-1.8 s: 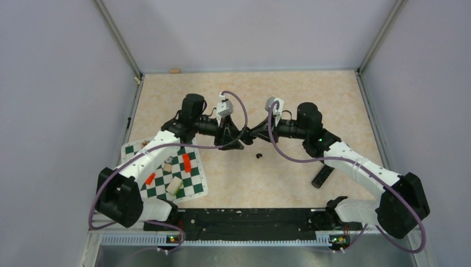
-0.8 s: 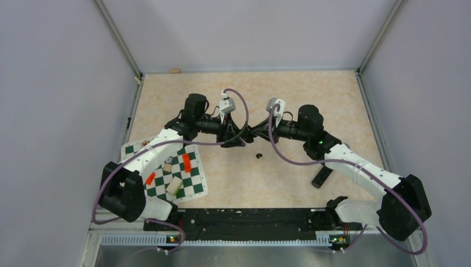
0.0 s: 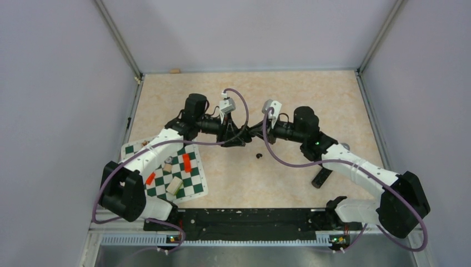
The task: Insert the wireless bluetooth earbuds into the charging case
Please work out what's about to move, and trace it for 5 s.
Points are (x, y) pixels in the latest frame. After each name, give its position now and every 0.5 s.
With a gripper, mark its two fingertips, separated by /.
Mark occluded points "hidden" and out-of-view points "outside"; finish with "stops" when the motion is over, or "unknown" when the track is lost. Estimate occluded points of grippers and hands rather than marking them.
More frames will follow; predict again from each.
black charging case: (246, 135) (246, 135) (246, 135) (246, 136) (245, 137) (240, 138) (230, 144) (226, 150) (224, 152) stops
robot's left gripper: (245, 138)/(246, 144) (244, 137)/(246, 144) (245, 138)/(246, 143) (245, 138)/(246, 144) (245, 139)/(245, 143) (240, 143)/(240, 148) (225, 147)/(225, 152) (223, 157)/(223, 163) (223, 154)/(222, 159) stops
robot's right gripper: (249, 130)/(250, 129) (249, 130)/(250, 129) (249, 130)/(250, 129) (248, 131)/(249, 130) (248, 132)/(249, 129) (256, 128)/(261, 113) (256, 143)/(259, 134) (258, 143)/(260, 138) (261, 145)/(263, 140) (260, 152)/(262, 148) (261, 159)/(261, 157)

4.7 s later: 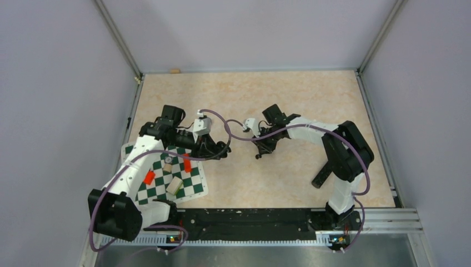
black earbud: (258, 156) (258, 157) (258, 158) (258, 159) (258, 159) (257, 160) (255, 161) (255, 154) (256, 144) (248, 130) (239, 139)
robot's right gripper: (260, 154)/(261, 151) (260, 161)/(261, 159) (263, 154)/(264, 152) (263, 162)/(264, 161) (261, 157)/(261, 157) (259, 159)/(260, 158) (256, 161)/(257, 161) (256, 158)/(257, 158) (257, 143)/(258, 142) (251, 126)/(251, 125) (239, 142)/(239, 141)

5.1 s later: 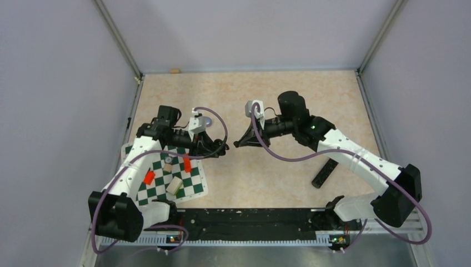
black earbud: (236, 144) (230, 145) (226, 146) (223, 148) (221, 147) (220, 147) hidden hidden hidden hidden hidden
robot's right gripper: (238, 144)/(238, 143) (231, 150)/(231, 149) (228, 146)/(228, 145) (226, 149)/(226, 149) (225, 150)/(225, 149) (224, 149)/(224, 149) (222, 148)/(222, 147) (221, 150)/(221, 147) (225, 151)/(225, 145) (232, 139)/(240, 119) (229, 140)/(238, 121)

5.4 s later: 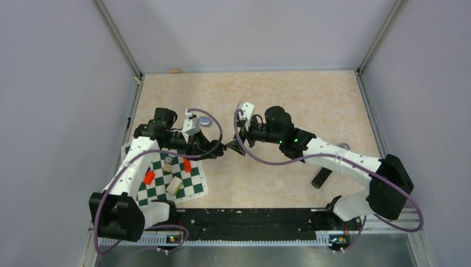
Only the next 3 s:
black charging case: (218, 148) (219, 152) (223, 151) (246, 143) (264, 129) stops
robot's left gripper: (217, 151)/(217, 156) (217, 151)/(217, 156) (218, 151)/(217, 156) (244, 144)/(244, 149) (262, 134)/(265, 134) (259, 130)/(272, 127) (241, 102)/(253, 103)
robot's right gripper: (226, 144)/(234, 125) (228, 157)/(230, 133) (271, 93)/(294, 80) (304, 95)/(332, 87) (305, 100)/(332, 93) stops

